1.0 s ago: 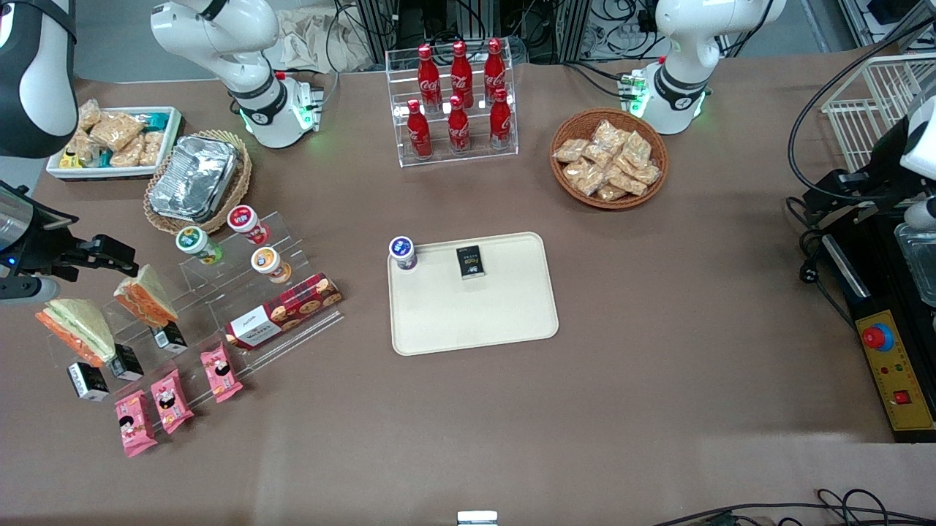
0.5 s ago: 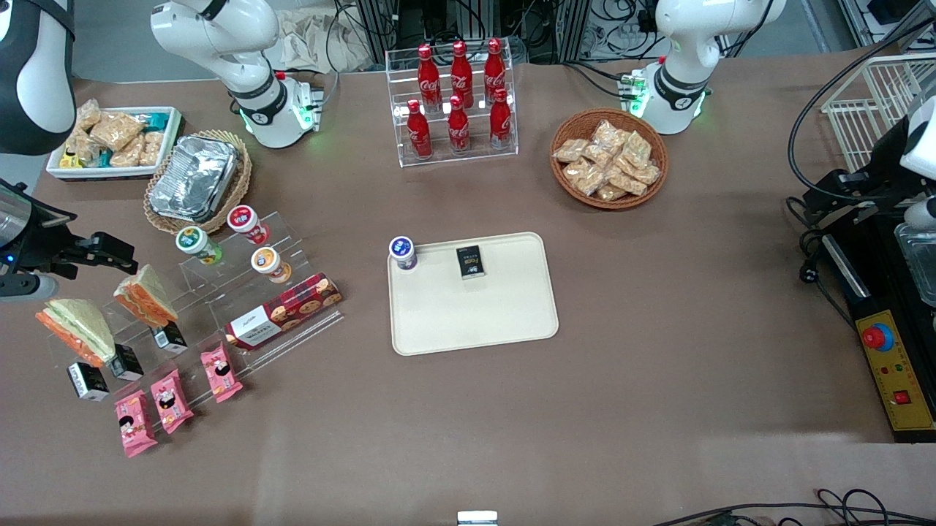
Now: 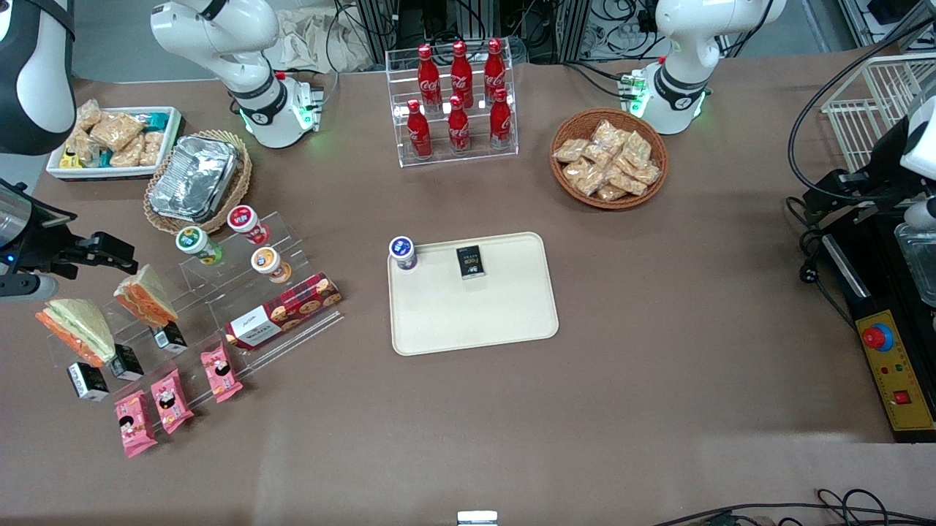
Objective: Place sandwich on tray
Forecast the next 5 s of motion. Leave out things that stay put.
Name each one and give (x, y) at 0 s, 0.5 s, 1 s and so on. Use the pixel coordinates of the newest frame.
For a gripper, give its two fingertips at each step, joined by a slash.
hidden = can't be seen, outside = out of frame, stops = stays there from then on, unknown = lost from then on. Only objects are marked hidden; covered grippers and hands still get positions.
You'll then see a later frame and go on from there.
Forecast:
wrapped triangular sandwich: (79, 330) (79, 330) (79, 330) (79, 330) (79, 330) (79, 330) (79, 330) (78, 332) (49, 352) (54, 367) (191, 347)
gripper: (80, 274)/(135, 270) (45, 278)/(102, 270) (2, 292)/(59, 277) (10, 324)/(62, 302) (30, 337)/(78, 315) (50, 334)/(93, 312) (61, 328)/(92, 311) (67, 325)/(84, 315) (39, 341)/(51, 334) (43, 356)/(56, 346) (171, 350)/(179, 338)

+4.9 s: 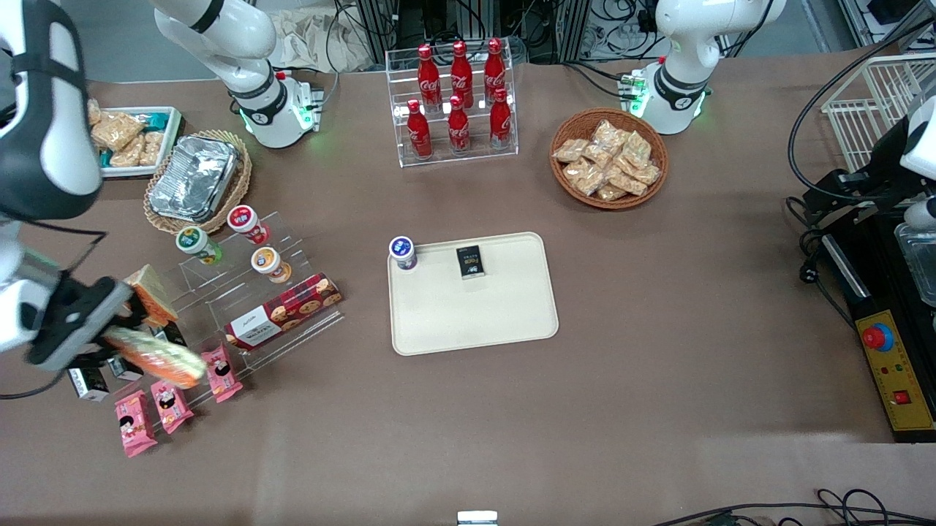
wrapped triangular sandwich: (155, 355) (309, 323) (425, 297) (478, 302) (475, 312) (472, 323) stops
gripper: (140, 353)/(150, 341) (285, 325)/(289, 313) (401, 300)/(401, 291) (466, 305)/(465, 298) (463, 323)/(462, 316) (462, 332)/(459, 311) (454, 346)/(456, 310) (361, 363)/(387, 323) (261, 355)/(309, 332) (136, 343)/(191, 331) (85, 293)/(141, 286)

